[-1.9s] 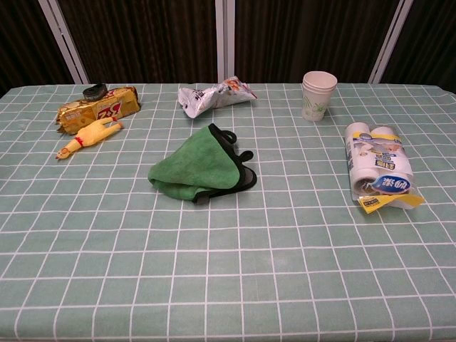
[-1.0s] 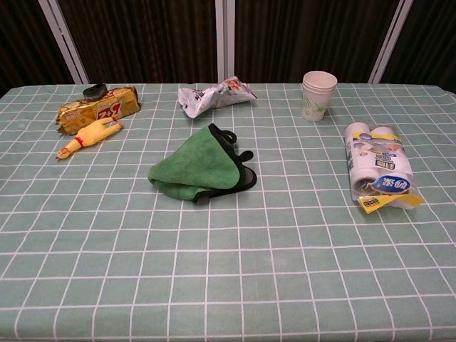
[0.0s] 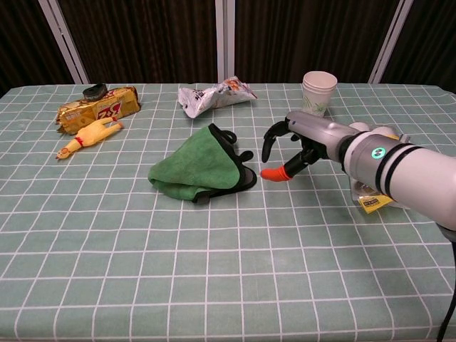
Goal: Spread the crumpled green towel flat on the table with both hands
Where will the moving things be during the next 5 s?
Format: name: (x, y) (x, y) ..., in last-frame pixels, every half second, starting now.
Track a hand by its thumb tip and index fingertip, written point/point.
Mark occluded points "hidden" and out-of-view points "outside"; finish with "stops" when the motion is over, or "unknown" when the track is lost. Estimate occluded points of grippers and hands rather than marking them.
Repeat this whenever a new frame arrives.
green and gray towel: (204, 167) (204, 167) (205, 167) (212, 152) (197, 124) (199, 128) (204, 98) (162, 118) (175, 139) (171, 132) (170, 134)
left robot hand: outside outside outside outside outside outside (10, 156)/(31, 110) (9, 157)/(29, 111) (41, 159)/(58, 119) (55, 172)/(71, 134) (64, 183)/(80, 146)
right robot hand: (261, 174)/(264, 161) (227, 175)/(234, 157) (228, 175)/(232, 154) (229, 119)/(227, 101) (180, 52)/(171, 31) (208, 56)/(196, 40) (194, 14)/(182, 2) (157, 26)/(142, 12) (173, 47)/(158, 37) (166, 43)/(151, 33) (168, 44)/(151, 34)

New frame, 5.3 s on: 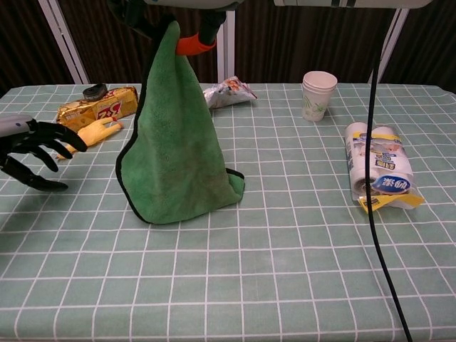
green and gray towel: (173, 143) (173, 148) (176, 151) (177, 152) (177, 152) (179, 150) (177, 120) (176, 86) (174, 77) (171, 82) (172, 115)
left robot hand: (67, 187)/(83, 150) (114, 193)/(124, 158) (121, 213)/(125, 175) (113, 211)/(113, 185) (121, 195)/(117, 178) (122, 183)/(117, 172) (105, 144)/(100, 131) (78, 85)/(75, 70) (65, 65)/(62, 50) (65, 68)/(65, 52) (70, 120)/(82, 100)
right robot hand: (176, 47)/(160, 38) (177, 56)/(163, 45) (192, 55)/(180, 47) (202, 59)/(187, 50) (203, 62)/(190, 53) (207, 63)/(194, 54) (219, 40)/(206, 24) (229, 25)/(222, 4) (242, 14)/(235, 0) (241, 25)/(233, 13) (252, 82)/(242, 64)

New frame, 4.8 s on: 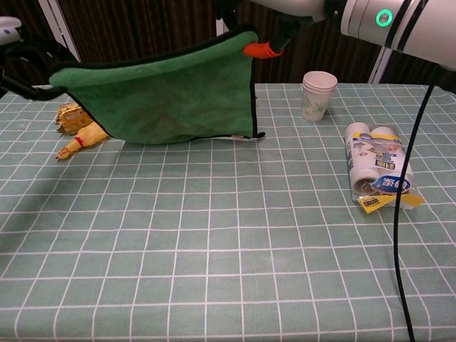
green and gray towel: (170, 95) (175, 145) (178, 176) (180, 187) (181, 201) (183, 204) stops
left robot hand: (66, 90)/(73, 72) (75, 166)/(96, 143) (79, 212)/(104, 187) (84, 229)/(108, 205) (83, 242)/(106, 220) (86, 250)/(111, 221) (75, 215)/(97, 175) (36, 169)/(54, 127) (19, 158)/(38, 112) outside outside
right robot hand: (244, 51)/(234, 31) (264, 128)/(254, 113) (269, 182)/(258, 170) (263, 217)/(252, 207) (263, 239)/(242, 222) (266, 256)/(230, 211) (276, 222)/(239, 171) (279, 238)/(242, 191) (304, 204)/(264, 153) outside outside

